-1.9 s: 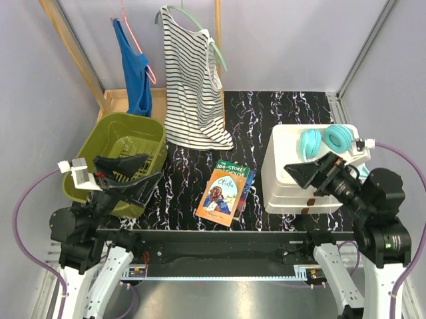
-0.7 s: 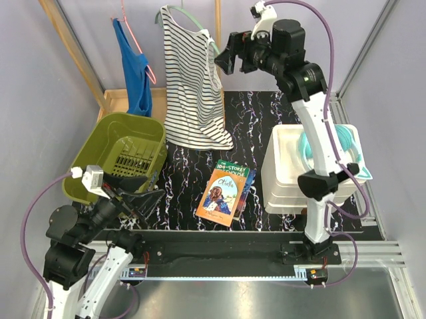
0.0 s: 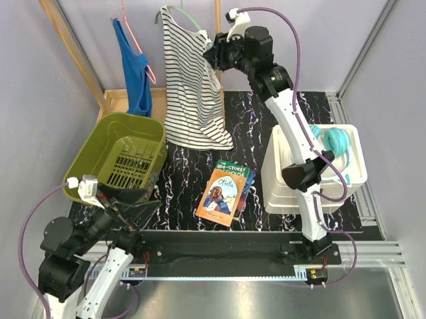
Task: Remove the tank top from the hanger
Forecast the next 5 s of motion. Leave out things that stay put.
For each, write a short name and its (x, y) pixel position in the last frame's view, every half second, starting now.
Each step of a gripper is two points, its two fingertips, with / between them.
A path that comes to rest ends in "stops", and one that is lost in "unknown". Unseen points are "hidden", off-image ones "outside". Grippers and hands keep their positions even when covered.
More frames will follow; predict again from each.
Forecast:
black and white striped tank top: (194, 93) (192, 93) (191, 93) (190, 92) (195, 100) (198, 124) (200, 147) (202, 160) (202, 163) (202, 168) (202, 174)
mint green hanger: (193, 32) (187, 33) (185, 32) (185, 30) (191, 41) (188, 89) (191, 122) (193, 139) (194, 146) (193, 153) (193, 163)
robot's left gripper: (147, 189)/(160, 200) (145, 191)/(158, 201) (142, 193)/(156, 204) (142, 195)/(156, 205) (145, 194)/(159, 203) (147, 174)/(162, 182) (147, 135)/(163, 138) (154, 126)/(167, 125) (164, 125)/(181, 142) (175, 126)/(186, 146) (185, 137)/(189, 145)
robot's right gripper: (204, 55)/(211, 53) (198, 53)/(200, 53) (191, 50)/(193, 50) (189, 42)/(191, 42) (206, 55)/(208, 55) (221, 110)/(222, 109) (237, 148)/(238, 147) (240, 161)/(241, 159) (241, 163)/(242, 162) (240, 171)/(240, 170) (242, 172)/(243, 171)

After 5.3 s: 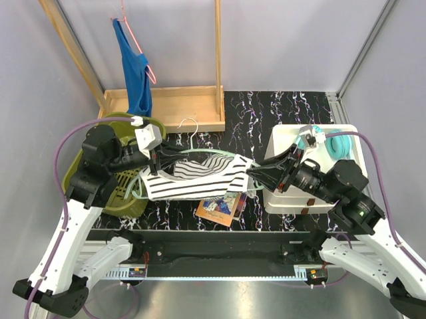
black and white striped tank top: (200, 178) (203, 173) (196, 166) (198, 171) (201, 176) (202, 180) (203, 182) (200, 182) (197, 178) (194, 163) (196, 161)
mint green hanger: (194, 169) (198, 157) (190, 145) (194, 152) (200, 159) (201, 165) (201, 169) (201, 168) (199, 163) (200, 143) (201, 141)
robot's left gripper: (187, 150)/(188, 151) (181, 144)/(181, 145) (164, 134)/(165, 135) (174, 142)/(174, 143) (179, 148)/(180, 149) (182, 151)/(183, 152) (183, 155)/(183, 157) (181, 156)/(184, 161) (134, 133)/(153, 147) (141, 121)/(154, 123) (144, 121)/(158, 122)
robot's right gripper: (245, 170)/(249, 164) (235, 144)/(254, 130) (256, 155)/(277, 142) (241, 109)/(263, 88) (186, 137)/(200, 124) (189, 146)/(197, 135) (185, 159)/(191, 148) (188, 160)/(188, 160) (195, 143)/(196, 143) (210, 122)/(210, 122) (212, 124)/(212, 124)

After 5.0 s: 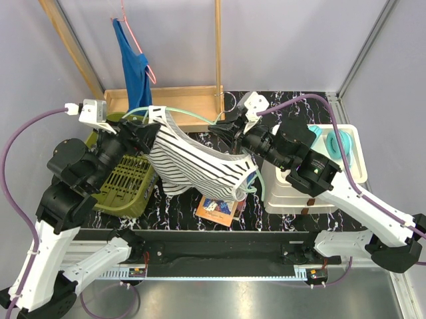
black and white striped tank top: (196, 161) (198, 164) (199, 167) (199, 167) (196, 165) (194, 164) (200, 167) (196, 159) (193, 153) (199, 167) (198, 171)
mint green hanger: (201, 141) (203, 144) (204, 145) (203, 145) (209, 150) (221, 156) (221, 144) (198, 105) (177, 68) (197, 74) (226, 93)
robot's left gripper: (143, 121)/(159, 122) (150, 118)/(164, 119) (155, 119)/(169, 119) (161, 118)/(164, 118) (157, 121)/(157, 121) (143, 121)/(143, 121) (147, 129)/(147, 129) (167, 125)/(167, 125) (176, 106)/(176, 106) (181, 127)/(181, 127) (173, 134)/(187, 133)
robot's right gripper: (212, 124)/(212, 124) (212, 127)/(212, 126) (213, 129)/(213, 128) (212, 129)/(212, 129) (217, 134)/(217, 133) (238, 144)/(239, 143) (240, 130)/(240, 130) (213, 101)/(213, 101) (197, 61)/(198, 61) (215, 73)/(215, 73) (254, 77)/(254, 77)

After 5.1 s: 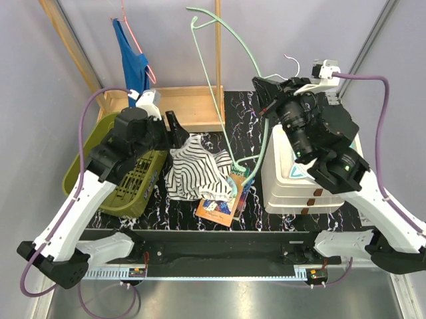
mint green hanger: (232, 96) (234, 143) (225, 179) (230, 195) (229, 201) (214, 230) (200, 257) (200, 257) (200, 257) (199, 250) (196, 230)
robot's left gripper: (172, 135)/(188, 134) (170, 110)/(183, 112) (214, 107)/(223, 107) (206, 162)/(208, 173) (213, 183)/(214, 187) (200, 188)/(200, 188) (196, 192)/(201, 195) (156, 190)/(161, 188) (123, 193)/(126, 190) (114, 198)/(117, 195) (128, 189)/(136, 186)
robot's right gripper: (257, 79)/(258, 79) (244, 119)/(244, 119) (228, 151)/(228, 151) (236, 173)/(236, 172) (228, 178)/(228, 178) (228, 183)/(242, 170) (238, 195)/(253, 186) (206, 234)/(219, 219) (173, 265)/(180, 252) (173, 254)/(173, 254) (176, 237)/(176, 237)

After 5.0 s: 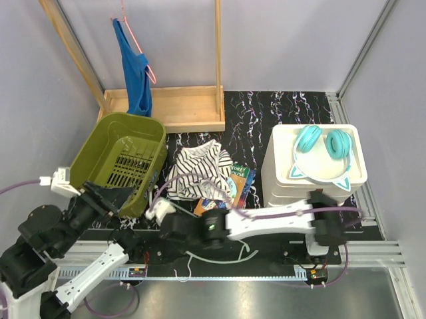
mint green hanger: (197, 238) (195, 184) (196, 175) (181, 164) (173, 155) (182, 142) (200, 120) (192, 126) (187, 128) stops
robot's left gripper: (126, 191)/(134, 187) (145, 158)/(157, 160) (188, 148)/(202, 149) (186, 133)/(187, 133) (152, 115)/(152, 114) (148, 117)/(148, 115) (130, 130)/(140, 111) (201, 123)/(209, 117) (215, 114)/(216, 113) (204, 106)/(204, 105) (198, 106)/(197, 104)
robot's right gripper: (176, 240)/(176, 240) (184, 176)/(184, 176) (191, 168)/(191, 168) (198, 173)/(210, 165) (199, 206)/(212, 185) (218, 186)/(219, 184) (230, 172)/(230, 172) (217, 171)/(218, 171) (215, 179)/(219, 175) (224, 184)/(237, 174) (219, 168)/(220, 167)

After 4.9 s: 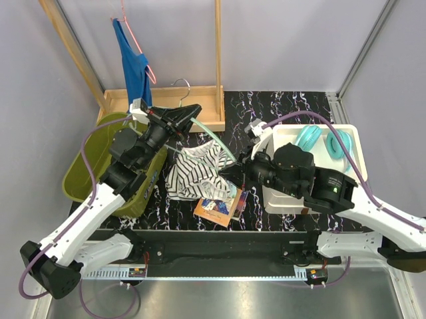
mint green hanger: (179, 134) (204, 109) (201, 65) (197, 27) (192, 28) (187, 30) (198, 35) (204, 35) stops
robot's left gripper: (199, 107)/(199, 106) (183, 115)/(174, 102) (158, 127)/(166, 124) (154, 144)/(164, 142) (156, 148)/(165, 145) (157, 148)/(166, 145) (160, 153)/(170, 149) (185, 171)/(203, 169) (181, 176)/(204, 173) (183, 191)/(202, 181) (191, 181)/(191, 181)
robot's right gripper: (221, 170)/(222, 169) (230, 142)/(231, 141) (223, 83)/(225, 82) (210, 59)/(212, 58) (208, 58)/(210, 59) (200, 61)/(202, 62) (202, 68)/(225, 72) (247, 89)/(274, 89) (274, 107)/(302, 106) (276, 111)/(303, 111) (277, 113)/(304, 113)

